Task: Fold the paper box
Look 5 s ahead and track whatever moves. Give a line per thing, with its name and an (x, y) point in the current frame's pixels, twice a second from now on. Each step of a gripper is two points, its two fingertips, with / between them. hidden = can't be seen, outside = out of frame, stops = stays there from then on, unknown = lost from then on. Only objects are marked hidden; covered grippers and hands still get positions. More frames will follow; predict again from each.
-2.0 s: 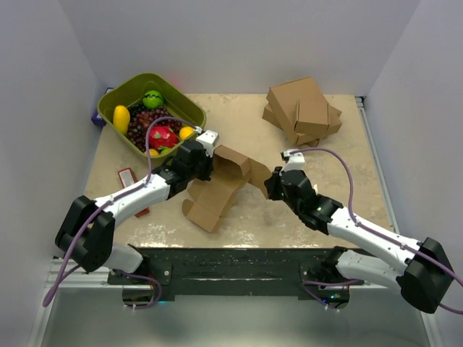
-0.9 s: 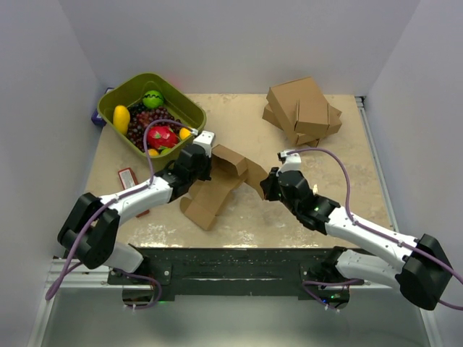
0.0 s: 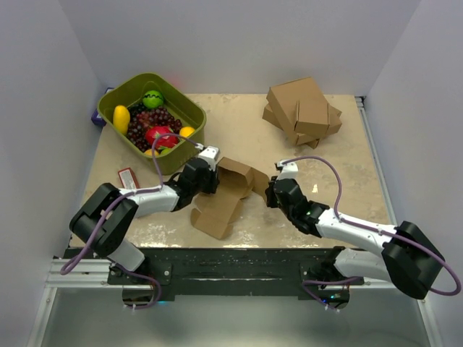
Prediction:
robot's left gripper: (214, 179)/(219, 181) (208, 178)/(220, 183) (213, 175)/(218, 177) (214, 177)/(215, 177) (212, 176)/(214, 177) (204, 180)/(224, 187) (197, 170)/(216, 176) (205, 170)/(220, 175) (211, 170)/(220, 173) (213, 176)/(219, 178) (207, 176)/(221, 180)
robot's right gripper: (266, 190)/(267, 190) (265, 192)/(266, 192) (265, 192)/(265, 192) (265, 192)/(265, 192) (264, 191)/(264, 191) (260, 190)/(278, 189) (254, 171)/(273, 170) (239, 183)/(253, 183) (241, 181)/(251, 182) (242, 184)/(251, 185) (242, 178)/(257, 179)

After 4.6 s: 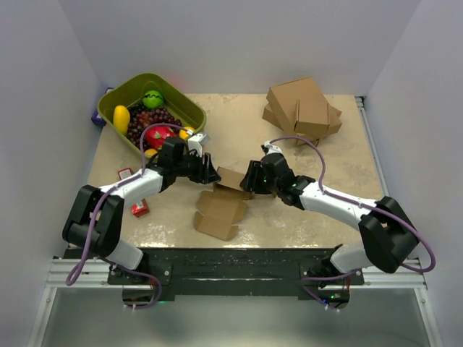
robot's left gripper: (213, 176)/(220, 178) (206, 172)/(221, 177) (209, 168)/(221, 171) (211, 170)/(220, 172) (213, 171)/(220, 173) (214, 170)/(220, 172) (214, 170)/(220, 172) (208, 163)/(222, 168) (218, 161)/(230, 169) (229, 204)/(238, 209) (230, 206)/(238, 210)
robot's right gripper: (241, 184)/(252, 185) (243, 176)/(257, 178) (239, 178)/(251, 181) (238, 178)/(248, 182) (236, 176)/(242, 180) (236, 173)/(239, 175) (235, 173)/(240, 176) (242, 172)/(255, 176) (243, 186)/(246, 186) (251, 191)/(251, 191) (254, 189)/(254, 189)

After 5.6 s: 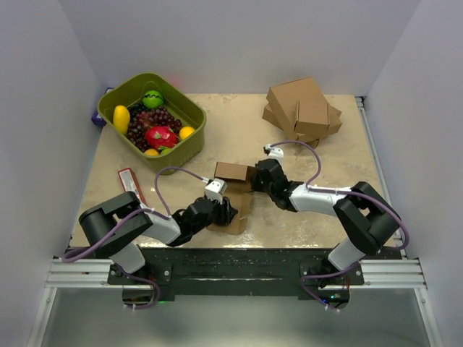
robot's right gripper: (252, 178)/(252, 178) (254, 180)/(254, 180) (261, 185)/(261, 185) (253, 182)/(253, 182) (244, 183)/(244, 183) (246, 186)/(246, 186) (249, 178)/(252, 178) (246, 200)/(246, 200) (248, 202)/(248, 202) (248, 173)/(265, 172) (259, 175)/(275, 172)

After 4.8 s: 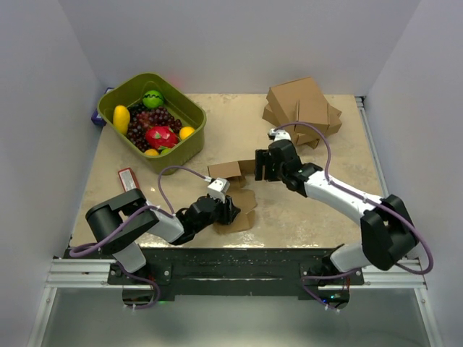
robot's left gripper: (233, 206)/(240, 210) (234, 206)/(241, 209) (237, 205)/(243, 208) (238, 205)/(244, 207) (231, 206)/(245, 214) (219, 197)/(236, 207) (199, 166)/(213, 170) (202, 174)/(214, 178) (204, 172)/(213, 174) (207, 172)/(214, 174) (209, 173)/(215, 175)
robot's right gripper: (256, 172)/(274, 170) (263, 173)/(265, 173) (257, 180)/(257, 180) (249, 186)/(249, 186) (240, 194)/(256, 189) (250, 171)/(267, 168) (249, 169)/(260, 168) (249, 167)/(261, 166) (246, 159)/(259, 159) (248, 164)/(256, 164) (241, 171)/(249, 171)

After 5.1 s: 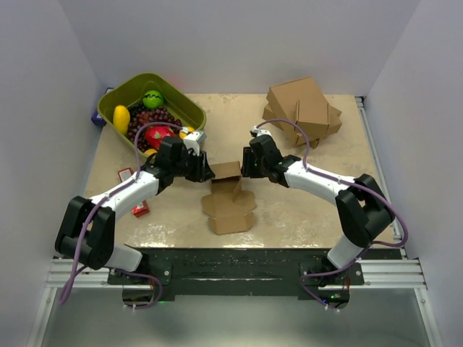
robot's left gripper: (209, 174)/(215, 175) (209, 173)/(214, 175) (210, 174)/(215, 175) (210, 173)/(216, 175) (210, 173)/(215, 175) (210, 173)/(215, 175) (211, 173)/(216, 174) (209, 172)/(220, 176) (199, 158)/(214, 165) (200, 158)/(218, 169) (203, 175)/(220, 182)
robot's right gripper: (241, 171)/(249, 171) (254, 175)/(272, 176) (247, 185)/(263, 180) (234, 186)/(248, 178) (228, 181)/(242, 172) (230, 179)/(241, 173) (233, 176)/(242, 172) (238, 174)/(243, 172) (239, 170)/(239, 170) (242, 174)/(243, 174) (243, 173)/(244, 173)

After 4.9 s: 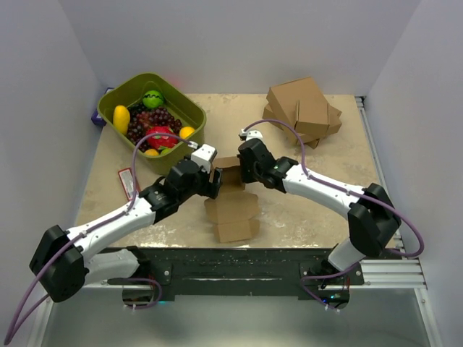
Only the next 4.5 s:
brown paper box: (231, 200) (230, 198) (229, 197) (231, 199) (232, 200) (247, 204) (252, 210) (248, 200) (245, 194) (245, 194)
robot's left gripper: (203, 174)/(221, 182) (212, 176)/(214, 177) (212, 177)/(214, 178) (213, 178)/(215, 179) (210, 178)/(220, 181) (207, 172)/(228, 181) (196, 162)/(216, 173) (197, 163)/(216, 174) (196, 165)/(215, 176) (199, 144)/(220, 153)
robot's right gripper: (244, 173)/(244, 173) (244, 172)/(244, 172) (242, 170)/(247, 170) (244, 172)/(246, 172) (245, 173)/(246, 173) (254, 175)/(254, 175) (251, 185)/(252, 185) (235, 177)/(252, 169) (237, 150)/(262, 145) (277, 148)/(299, 159)

